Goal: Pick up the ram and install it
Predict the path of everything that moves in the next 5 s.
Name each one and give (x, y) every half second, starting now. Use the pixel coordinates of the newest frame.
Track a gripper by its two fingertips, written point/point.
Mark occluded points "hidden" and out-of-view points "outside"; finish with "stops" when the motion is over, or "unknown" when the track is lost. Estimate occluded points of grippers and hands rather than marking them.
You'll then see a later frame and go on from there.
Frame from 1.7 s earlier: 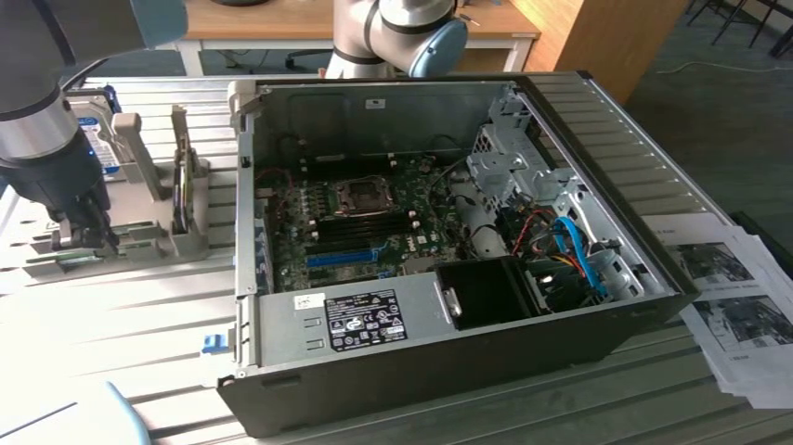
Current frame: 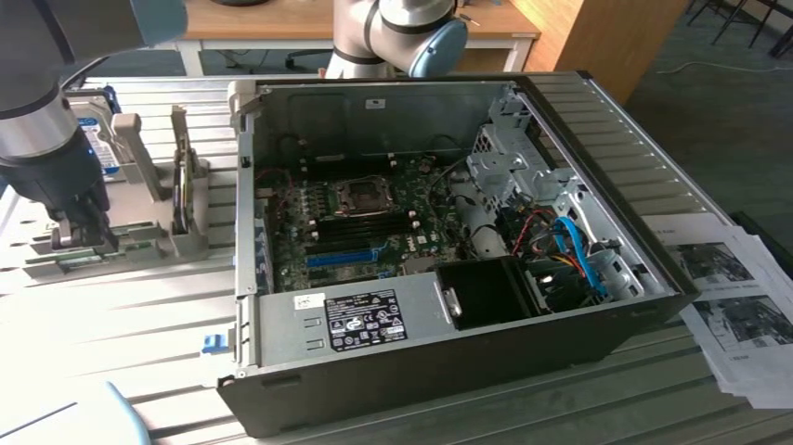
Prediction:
green RAM stick: (93, 253) (91, 250) (89, 246) (87, 243) (84, 239) (78, 235) (73, 231) (69, 226) (65, 220) (60, 214) (56, 207)
black two-finger gripper: (108, 252)/(108, 248) (105, 248)/(105, 245) (103, 244)/(103, 241) (100, 240)/(100, 237) (97, 236)/(97, 232) (94, 231)/(94, 227) (90, 226)/(90, 222) (86, 220)/(86, 217) (82, 215)/(82, 211) (77, 208)/(77, 204) (73, 201)/(73, 197)

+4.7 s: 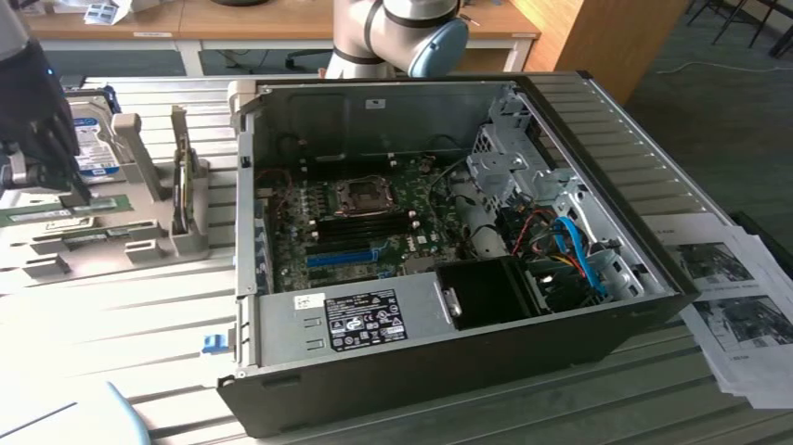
green RAM stick: (58, 211) (54, 204) (50, 197) (45, 189) (40, 180) (34, 171) (28, 163) (25, 156) (21, 150) (19, 145) (17, 141)
black two-finger gripper: (76, 205)/(76, 201) (71, 198)/(71, 194) (66, 191)/(66, 187) (61, 183)/(61, 179) (56, 175)/(56, 171) (50, 166)/(50, 162) (45, 158)/(45, 155) (40, 150)/(40, 146) (36, 143)/(36, 139) (33, 137)/(33, 134) (30, 132)/(31, 129)

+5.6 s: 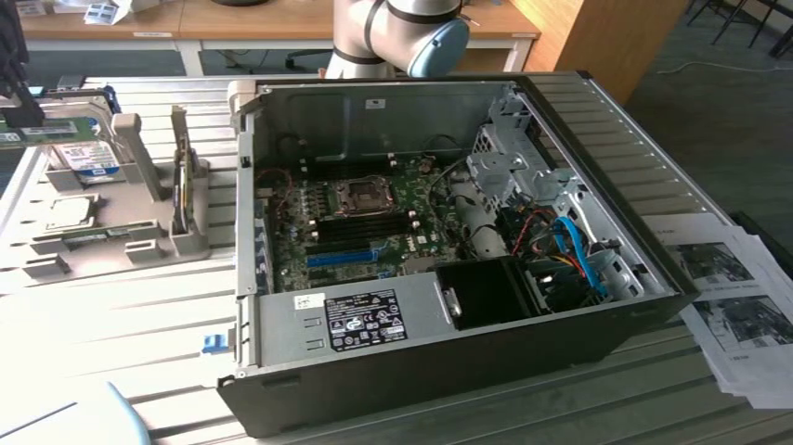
green RAM stick: (14, 135) (28, 134) (43, 133) (57, 132) (69, 131) (76, 131) (84, 130) (91, 130) (102, 129) (120, 129) (138, 128)
black two-finger gripper: (26, 126)/(27, 122) (44, 125)/(45, 122) (62, 125)/(62, 121) (80, 124)/(80, 120) (93, 123)/(93, 120) (101, 123)/(101, 119) (108, 123)/(108, 119) (116, 123)/(116, 119) (127, 122)/(127, 118) (145, 121)/(145, 117) (164, 120)/(164, 117)

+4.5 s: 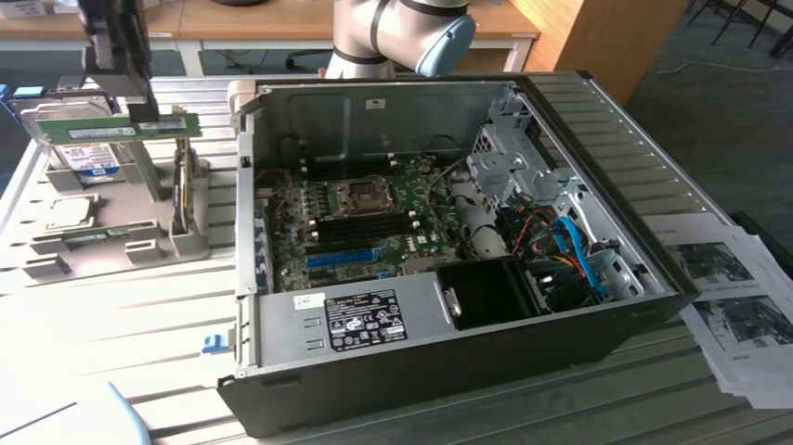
green RAM stick: (120, 129) (138, 128) (156, 127) (173, 126) (190, 126) (208, 125) (226, 124) (244, 124) (260, 123) (275, 122) (292, 122)
black two-finger gripper: (145, 121)/(145, 117) (164, 120)/(164, 117) (182, 120)/(182, 116) (199, 119)/(199, 115) (216, 118)/(216, 115) (234, 118)/(234, 114) (252, 118)/(252, 114) (270, 117)/(270, 114) (286, 116)/(286, 112) (300, 116)/(300, 112) (316, 115)/(316, 111)

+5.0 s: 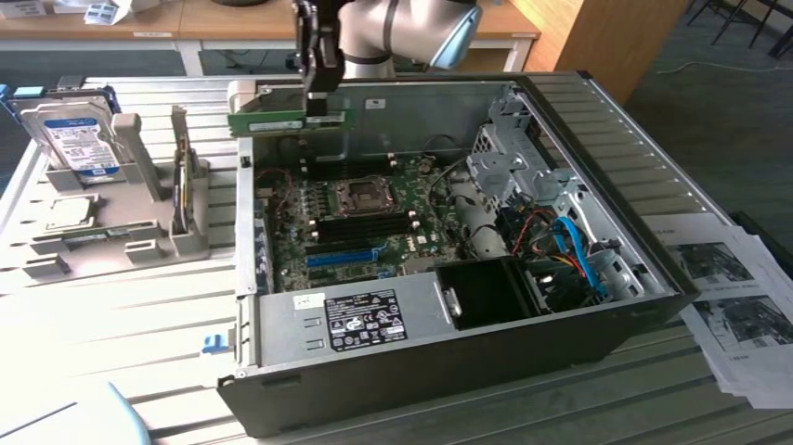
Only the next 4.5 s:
green RAM stick: (292, 122) (309, 121) (338, 121) (359, 121) (362, 121) (363, 121) (364, 125) (365, 131) (365, 135) (365, 138)
black two-finger gripper: (316, 115)/(316, 111) (334, 115)/(334, 111) (364, 114)/(363, 111) (385, 114)/(384, 110) (388, 114)/(387, 110) (389, 114)/(388, 110) (389, 118)/(388, 114) (389, 123)/(388, 120) (389, 128)/(388, 124) (389, 130)/(388, 127)

